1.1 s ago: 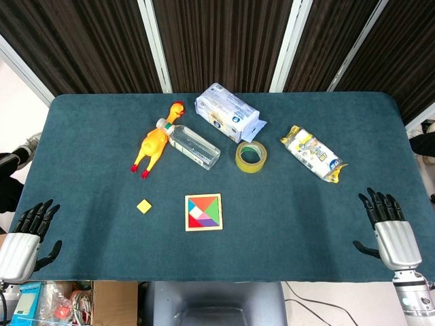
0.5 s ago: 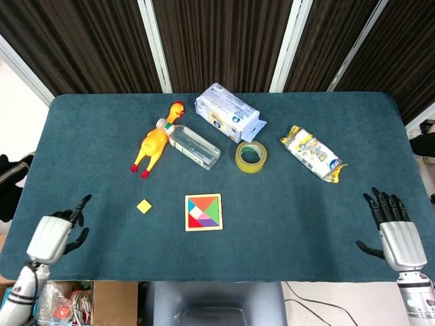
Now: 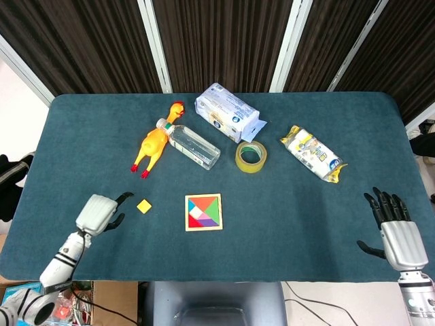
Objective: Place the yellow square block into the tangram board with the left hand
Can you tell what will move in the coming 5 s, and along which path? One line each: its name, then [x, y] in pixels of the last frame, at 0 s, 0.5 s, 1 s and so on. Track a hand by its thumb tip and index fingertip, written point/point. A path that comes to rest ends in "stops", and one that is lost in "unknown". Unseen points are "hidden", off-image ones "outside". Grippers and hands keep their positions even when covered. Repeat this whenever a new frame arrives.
yellow square block: [144, 206] [144, 206] [144, 206] [144, 206] [145, 206] [144, 206] [143, 206] [143, 206] [148, 208] [164, 212] [181, 213]
left robot hand: [123, 215]/[133, 194] [135, 215]/[145, 197] [135, 214]/[144, 198] [138, 214]/[147, 198] [141, 213]/[150, 198] [141, 213]/[150, 199] [140, 213]/[149, 199] [140, 213]/[149, 199] [145, 215]/[154, 200] [161, 219]/[170, 204] [178, 219]/[186, 204]

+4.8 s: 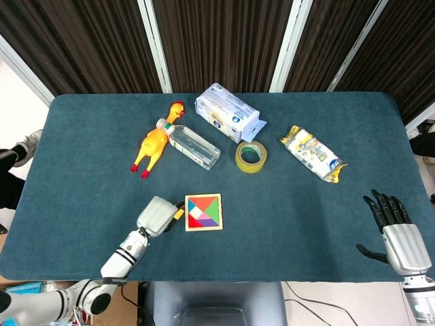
yellow square block: [177, 213] [186, 212] [193, 212] stops
left robot hand: [174, 219]/[183, 204] [183, 219]/[192, 203] [189, 219]/[198, 204] [192, 219]/[201, 205] [193, 219]/[202, 205] [192, 219]/[204, 204] [188, 218]/[201, 201] [180, 217]/[191, 201] [179, 219]/[189, 205] [183, 219]/[194, 205] [150, 220]/[162, 198]
right robot hand: [357, 245]/[364, 197] [360, 247]/[369, 198] [363, 249]/[372, 199] [364, 249]/[374, 199] [365, 249]/[374, 200] [365, 249]/[374, 200] [364, 250]/[373, 200] stops

